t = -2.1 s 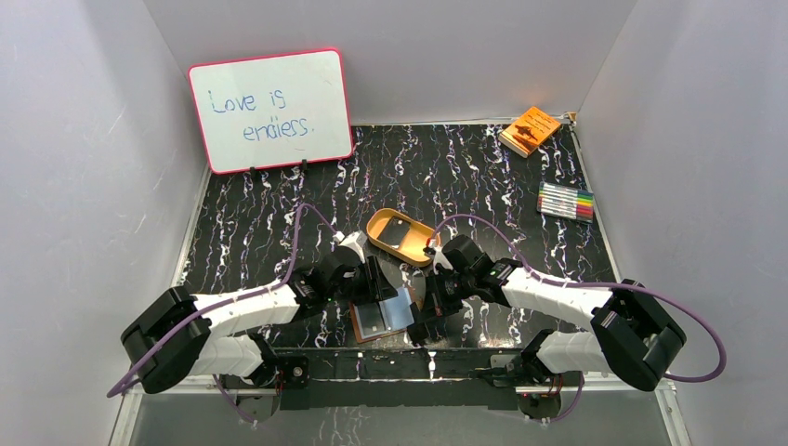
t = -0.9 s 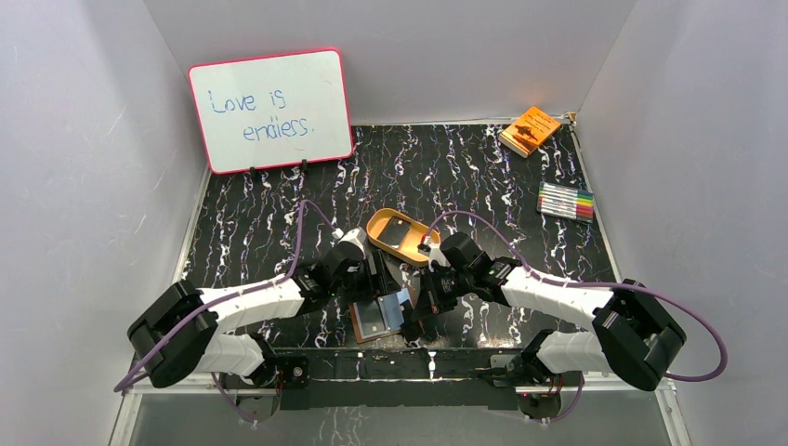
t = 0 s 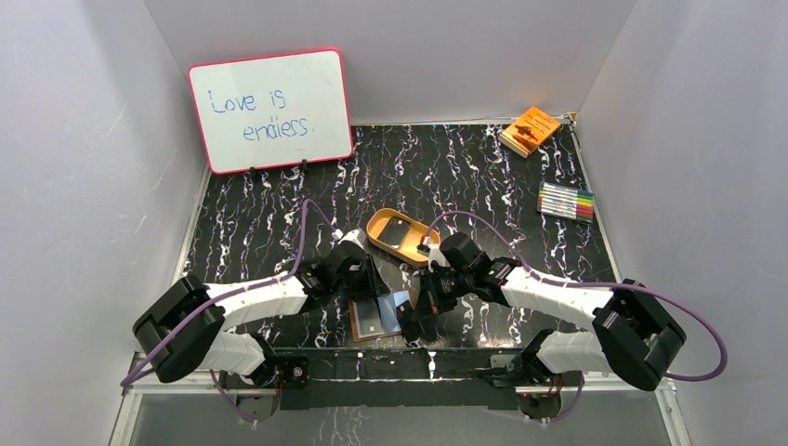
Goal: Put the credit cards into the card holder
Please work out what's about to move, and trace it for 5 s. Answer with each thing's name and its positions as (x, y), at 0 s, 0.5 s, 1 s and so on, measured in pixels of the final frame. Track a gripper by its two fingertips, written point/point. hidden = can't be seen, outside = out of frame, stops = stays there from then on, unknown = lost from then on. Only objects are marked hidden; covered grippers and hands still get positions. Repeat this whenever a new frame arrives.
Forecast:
black credit card: (408, 320) (415, 318) (410, 318) (401, 321) (389, 321) (380, 321) (391, 306) (390, 315) (387, 314) stops
robot's left gripper: (382, 292)/(388, 290) (381, 290)/(385, 289) (380, 290)/(384, 289) (377, 290)/(388, 288) (367, 282)/(388, 278) (350, 290)/(370, 284) (334, 303)/(353, 295) (327, 316)/(344, 308) (340, 313)/(355, 306) (341, 314)/(353, 307) (332, 320)/(336, 318)
robot's right gripper: (412, 318)/(412, 318) (422, 319)/(422, 319) (415, 314)/(415, 314) (403, 316)/(403, 316) (389, 312)/(389, 312) (382, 316)/(382, 316) (400, 309)/(400, 309) (394, 311)/(394, 311) stops

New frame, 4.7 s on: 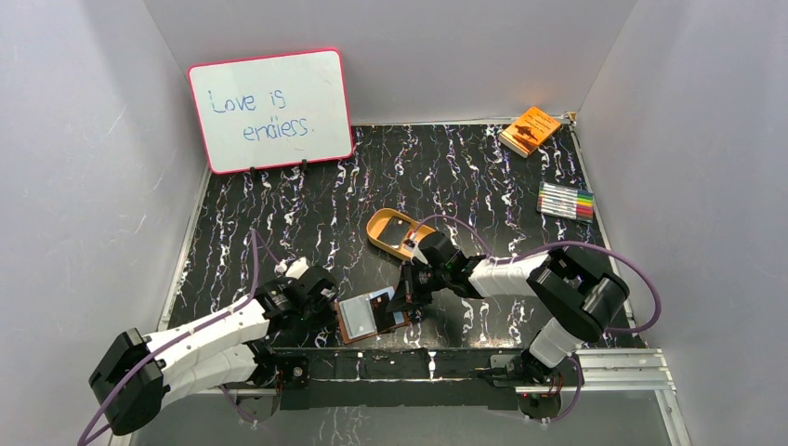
black credit card: (383, 312) (381, 310) (380, 308) (376, 307) (378, 311) (378, 314) (375, 315) (371, 316) stops
robot's right gripper: (388, 308)/(388, 308) (387, 308)/(387, 308) (385, 306)/(385, 306) (381, 303)/(381, 303) (385, 310)/(385, 310) (385, 313)/(385, 313) (379, 316)/(379, 316) (376, 315)/(376, 315) (376, 313)/(383, 315) (371, 313)/(379, 315) (371, 305)/(388, 305)

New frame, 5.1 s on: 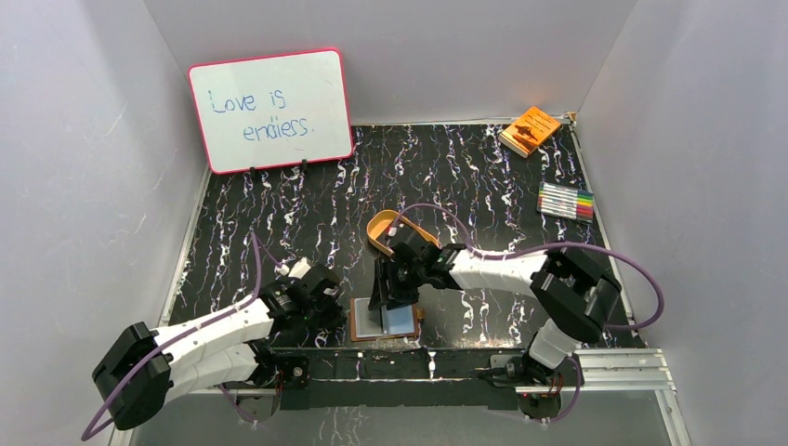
black credit card: (394, 234) (394, 234) (394, 234) (394, 234) (394, 234) (395, 234) (396, 234) (400, 234) (402, 223) (404, 212) (416, 267)
robot's left gripper: (342, 316)/(343, 314) (326, 303)/(341, 294) (322, 297)/(339, 287) (317, 304)/(334, 292) (315, 307)/(333, 295) (315, 308)/(332, 296) (315, 308)/(333, 296) (315, 308)/(333, 296) (314, 308)/(332, 296) (317, 296)/(337, 285) (353, 297)/(378, 293)
robot's right gripper: (370, 306)/(387, 306) (396, 252)/(417, 251) (401, 230)/(418, 237) (393, 235)/(409, 246) (396, 240)/(405, 246) (399, 241)/(403, 244) (404, 241)/(404, 241) (406, 238)/(406, 238) (413, 222)/(413, 222) (410, 214)/(410, 214) (430, 303)/(430, 303)

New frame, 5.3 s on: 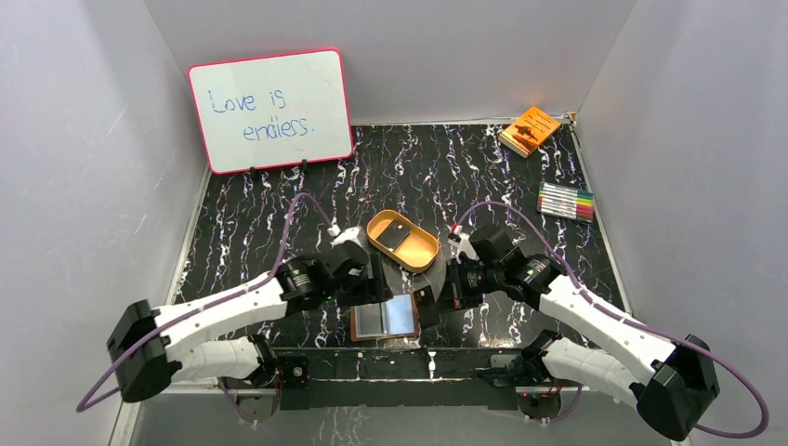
black credit card: (426, 307) (427, 320) (426, 323) (426, 324) (425, 326) (424, 328) (420, 329) stops
robot's left gripper: (365, 297)/(390, 294) (378, 298)/(402, 295) (379, 302)/(402, 300) (385, 303)/(395, 303) (388, 303)/(390, 302) (387, 302)/(395, 302) (384, 289)/(403, 288) (332, 318)/(353, 315) (342, 324)/(359, 320) (356, 307)/(373, 305) (383, 289)/(413, 291)
robot's right gripper: (433, 309)/(433, 309) (435, 325)/(435, 325) (434, 326)/(434, 326) (434, 327)/(434, 327) (433, 331)/(433, 331) (427, 332)/(427, 332) (420, 329)/(420, 329) stops

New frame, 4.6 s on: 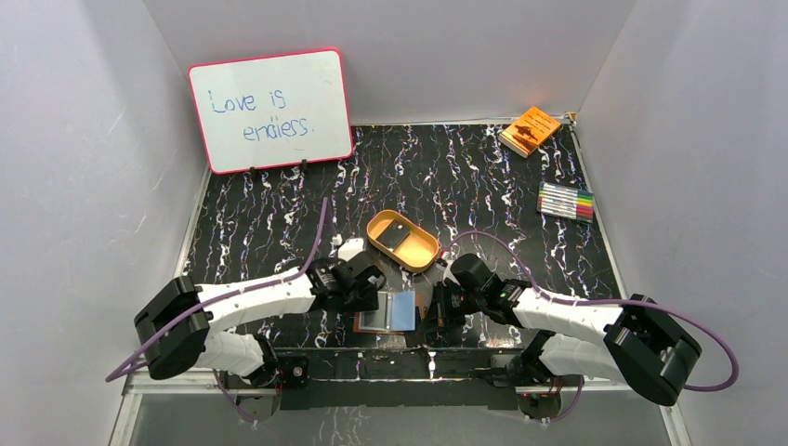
black credit card: (416, 333) (416, 333) (416, 333) (419, 330) (422, 327) (420, 325) (413, 323) (402, 320) (392, 318) stops
robot's left gripper: (356, 305)/(375, 304) (384, 290)/(414, 293) (390, 301)/(417, 305) (390, 305)/(410, 308) (394, 306)/(400, 307) (390, 306)/(394, 306) (388, 304)/(392, 305) (383, 303)/(394, 304) (378, 294)/(398, 296) (366, 297)/(386, 298) (358, 306)/(369, 306)
robot's right gripper: (420, 329)/(420, 329) (421, 329)/(421, 329) (421, 329)/(421, 329) (421, 328)/(421, 328) (422, 328)/(422, 328) (434, 311)/(434, 311) (418, 324)/(418, 324) (408, 322)/(408, 322) (403, 321)/(403, 321) (392, 317)/(392, 317) (401, 317)/(401, 317)

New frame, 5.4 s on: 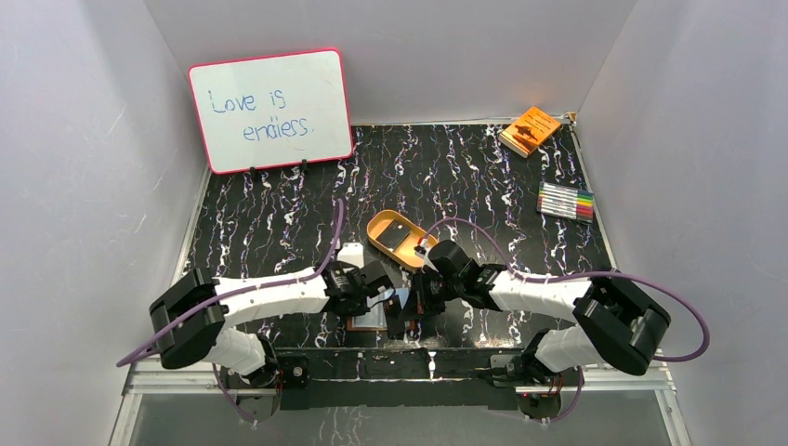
black credit card: (394, 317) (390, 315) (386, 315) (384, 315) (383, 310) (381, 306) (379, 305) stops
robot's left gripper: (350, 307)/(355, 307) (330, 311)/(336, 309) (327, 321)/(333, 320) (331, 319)/(338, 318) (334, 318)/(340, 316) (334, 318)/(340, 317) (335, 319)/(340, 317) (336, 318)/(341, 317) (337, 318)/(342, 317) (345, 314)/(350, 313) (345, 314)/(350, 313)
robot's right gripper: (400, 317)/(400, 317) (396, 316)/(396, 316) (393, 316)/(393, 316) (389, 315)/(389, 315) (389, 313)/(389, 313) (388, 309)/(388, 309) (384, 307)/(384, 307) (382, 304)/(382, 304) (376, 306)/(376, 306) (374, 309)/(380, 311) (371, 307)/(383, 308)

